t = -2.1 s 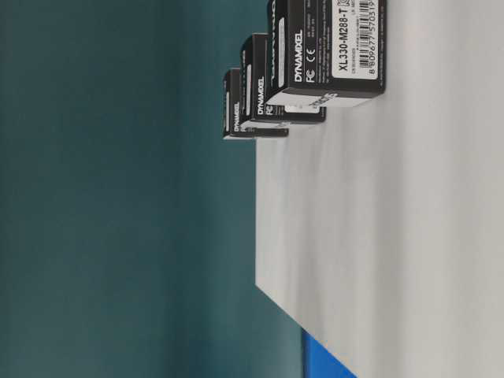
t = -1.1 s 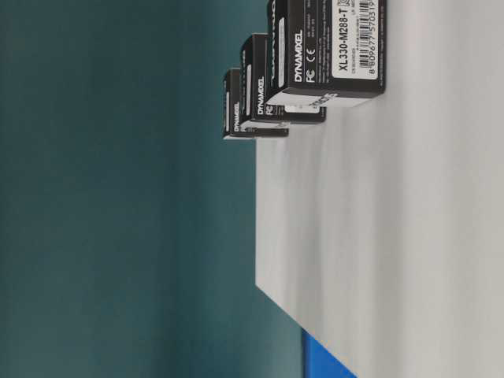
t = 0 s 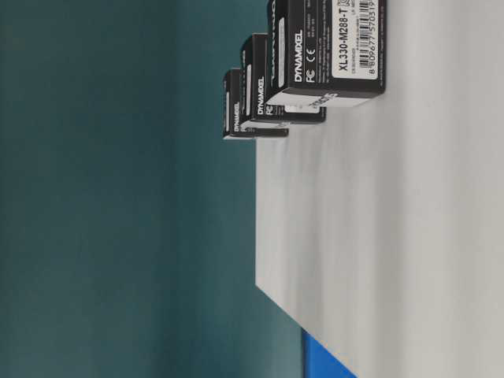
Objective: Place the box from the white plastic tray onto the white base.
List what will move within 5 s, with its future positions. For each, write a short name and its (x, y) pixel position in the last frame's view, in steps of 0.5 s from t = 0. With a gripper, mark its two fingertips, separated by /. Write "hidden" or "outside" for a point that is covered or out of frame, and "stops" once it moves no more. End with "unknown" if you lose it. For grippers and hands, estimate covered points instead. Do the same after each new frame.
black and white Dynamixel box: hidden hidden hidden hidden hidden hidden hidden hidden hidden (288, 18) (387, 28)

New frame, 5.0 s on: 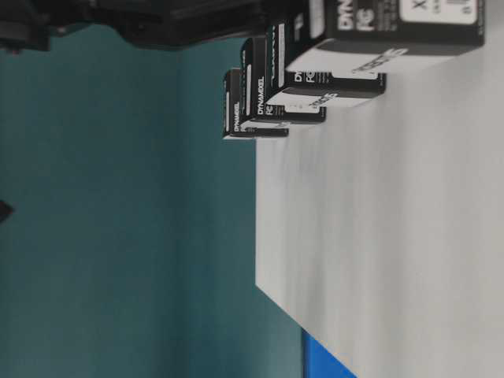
black and white Dynamixel box: (387, 28) (416, 27) (420, 28) (418, 31) stops
black robot gripper: (315, 14)/(346, 0) (342, 11)/(374, 0) (349, 13)/(381, 0) (348, 25)/(379, 0) (326, 42)/(369, 6) (264, 61)/(315, 24) (36, 98)/(42, 87) outside outside outside outside

